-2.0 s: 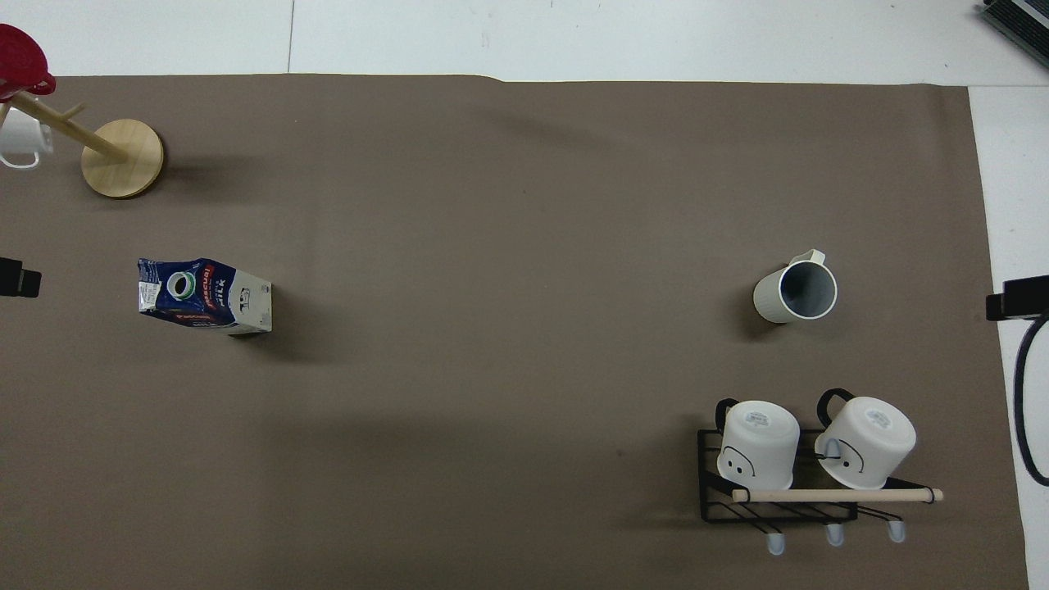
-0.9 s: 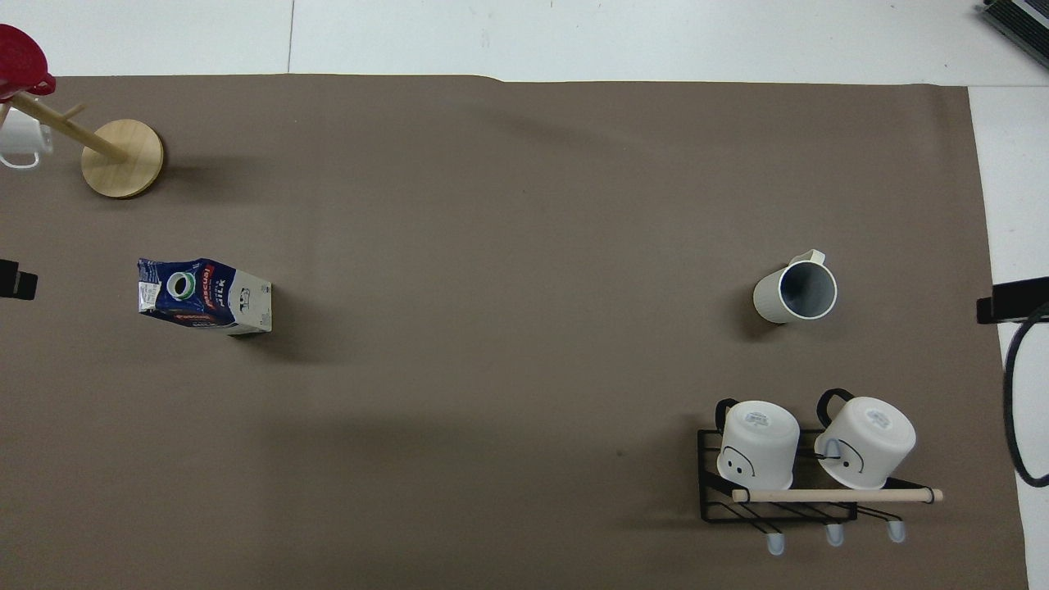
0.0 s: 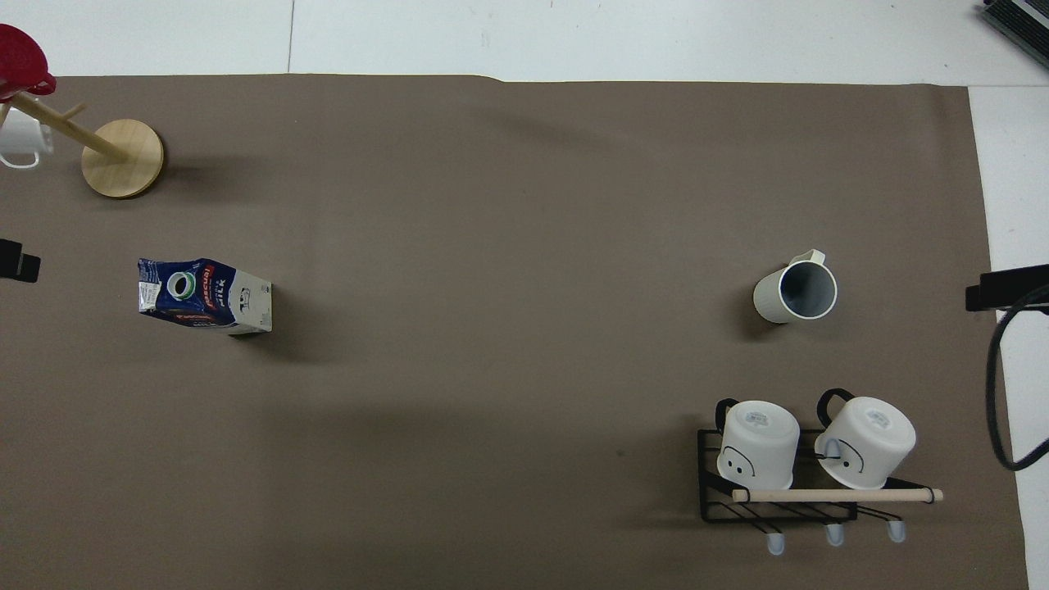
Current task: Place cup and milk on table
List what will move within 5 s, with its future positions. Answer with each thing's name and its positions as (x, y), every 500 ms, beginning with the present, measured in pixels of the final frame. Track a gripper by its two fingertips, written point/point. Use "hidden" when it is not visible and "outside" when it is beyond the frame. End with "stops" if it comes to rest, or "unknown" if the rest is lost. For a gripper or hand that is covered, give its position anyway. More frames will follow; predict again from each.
right gripper: (965, 288)/(967, 310) (965, 288)/(967, 310) (970, 298)/(972, 321) (953, 290)/(955, 313) (948, 288)/(948, 310) (907, 258)/(908, 279) (825, 250)/(827, 272) (776, 267)/(779, 291) (764, 280)/(771, 304) (770, 281)/(776, 300) (762, 272)/(769, 288)

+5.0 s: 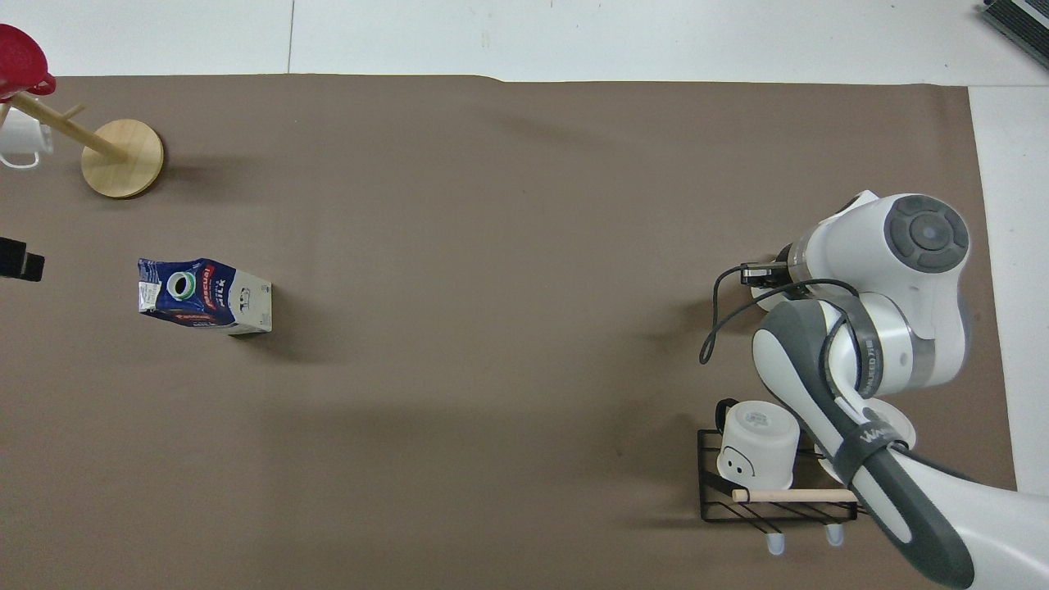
white cup with dark interior: (792, 282) (764, 266) (716, 268) (645, 288) hidden hidden hidden hidden (579, 308) stops
left gripper: (43, 257)/(39, 279) (43, 257)/(39, 279) (44, 257)/(40, 279) (44, 257)/(41, 279) (44, 261)/(41, 282) (44, 261)/(41, 282) (51, 257)/(48, 278) (87, 254)/(84, 275) (157, 248)/(155, 271) (193, 256)/(190, 278) (210, 261)/(207, 286)
right gripper: (765, 274)/(772, 290) (736, 255)/(742, 272) (688, 256)/(694, 272) (617, 275)/(624, 291) (557, 293)/(563, 309) (551, 298)/(557, 315) (549, 299)/(558, 319) (545, 287)/(554, 311) (540, 263)/(547, 286) (651, 233)/(653, 256) (796, 228)/(797, 252)

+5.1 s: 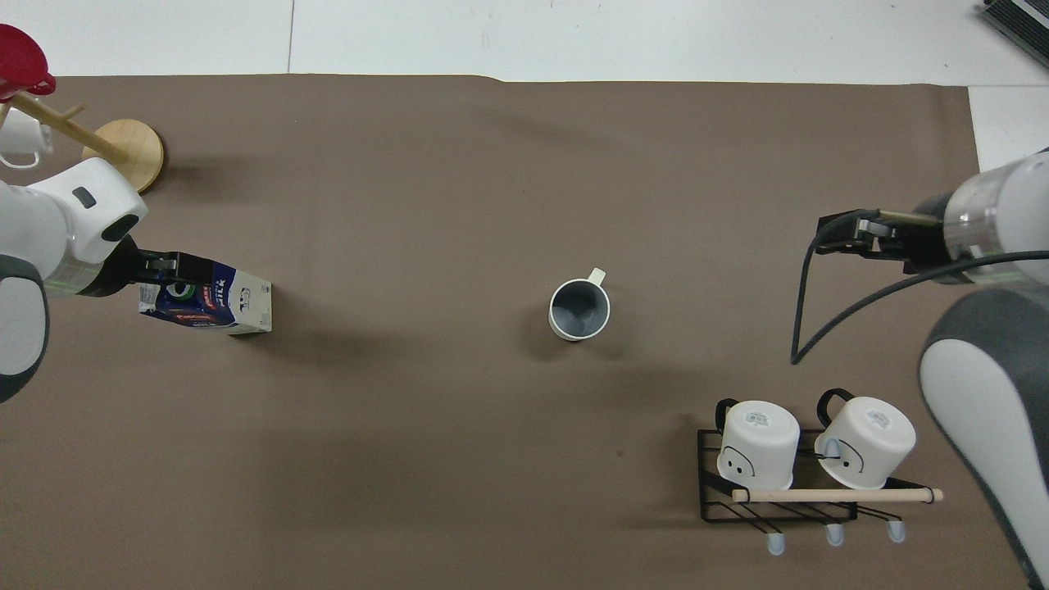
blue and white milk carton: (205, 295) (205, 295) (217, 293) (239, 288) (331, 290) (441, 297) (507, 300) (515, 302) stops
left gripper: (213, 262)/(210, 287) (220, 268)/(217, 296) (232, 268)/(228, 298) (253, 265)/(249, 294) (348, 272)/(346, 299) (468, 280)/(466, 306) (537, 286)/(536, 313) (548, 283)/(546, 310) (540, 271)/(539, 298) (402, 235)/(401, 260) (200, 225)/(197, 251)
right gripper: (823, 228)/(824, 252) (901, 247)/(902, 269) (944, 263)/(945, 284) (972, 280)/(972, 303) (982, 292)/(982, 314) (981, 296)/(981, 317) (979, 297)/(979, 320) (980, 298)/(980, 321) (982, 300)/(982, 323) (980, 299)/(980, 322) (974, 292)/(974, 315)

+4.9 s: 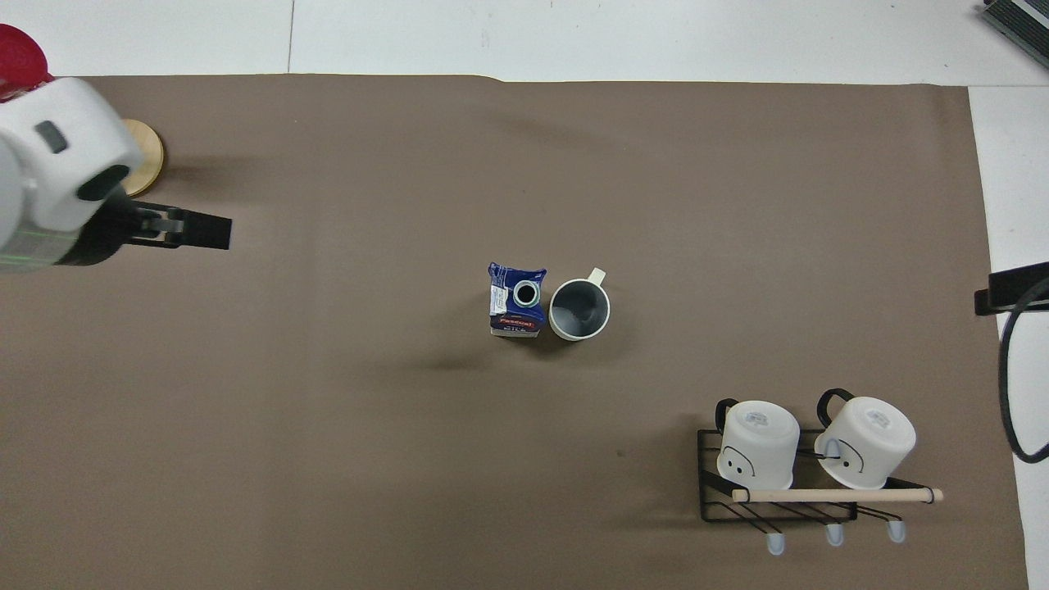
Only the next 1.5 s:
left gripper: (231, 221)/(228, 247) (105, 238)/(104, 262) (110, 258)/(107, 281) (111, 261)/(108, 284)

